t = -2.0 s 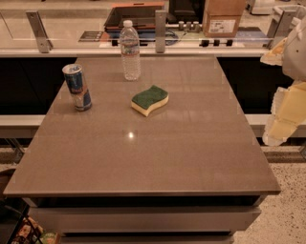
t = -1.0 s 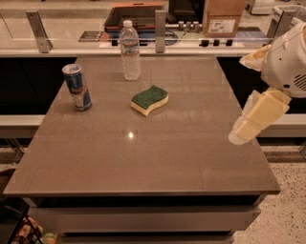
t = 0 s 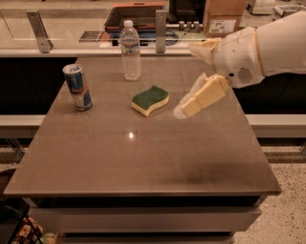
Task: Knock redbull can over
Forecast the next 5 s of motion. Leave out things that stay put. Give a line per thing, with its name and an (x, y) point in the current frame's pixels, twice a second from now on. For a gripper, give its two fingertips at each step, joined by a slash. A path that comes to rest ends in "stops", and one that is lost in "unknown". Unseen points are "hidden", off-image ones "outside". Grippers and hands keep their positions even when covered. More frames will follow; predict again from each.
robot gripper with yellow fingers: (177, 114)/(189, 47) (166, 112)/(176, 47) (156, 106)/(166, 46) (140, 108)/(151, 52) (120, 117)/(133, 63) (99, 122)/(119, 70) (83, 121)/(107, 70) (76, 114)/(101, 65) (74, 109)/(99, 62) (70, 108)/(96, 62) (63, 107)/(91, 62)

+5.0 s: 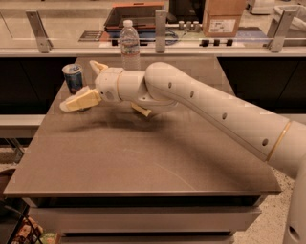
blue and silver Red Bull can: (77, 88) (77, 88) (74, 89) (73, 89) (72, 90) (75, 86) (82, 81) (88, 84) (94, 86) (92, 92) (87, 99)
robot gripper with yellow fingers: (63, 107)/(91, 62) (62, 99)/(82, 68) (64, 91)/(75, 74) (62, 91)/(74, 74) (61, 91)/(73, 75) (65, 88)/(76, 71) (72, 84)/(82, 67) (77, 87)/(87, 71) (83, 91)/(91, 75) (80, 98)/(88, 82) (76, 107)/(82, 91)

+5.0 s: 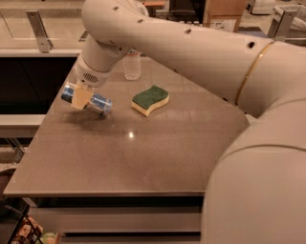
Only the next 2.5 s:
blue and silver Red Bull can: (87, 99) (81, 106) (80, 107) (78, 108) (79, 107) (79, 106)
robot gripper with yellow fingers: (76, 107)/(82, 91) (72, 116)/(76, 99) (72, 118)/(75, 101) (71, 119)/(74, 102) (71, 118)/(74, 100) (71, 117)/(74, 98)

